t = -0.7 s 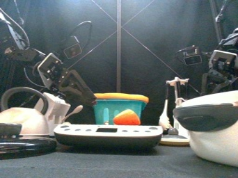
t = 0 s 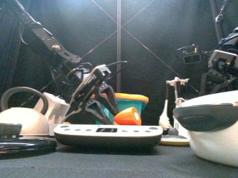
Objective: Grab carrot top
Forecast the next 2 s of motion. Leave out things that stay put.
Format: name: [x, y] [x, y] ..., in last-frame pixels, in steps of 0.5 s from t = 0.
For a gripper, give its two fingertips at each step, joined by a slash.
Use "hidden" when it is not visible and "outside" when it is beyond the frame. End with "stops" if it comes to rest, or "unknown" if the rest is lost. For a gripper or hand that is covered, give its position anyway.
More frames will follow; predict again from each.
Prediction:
left gripper: [111, 125]/[118, 116] [109, 127]/[121, 117] [106, 129]/[125, 119] [107, 131]/[123, 122] [108, 132]/[122, 124]

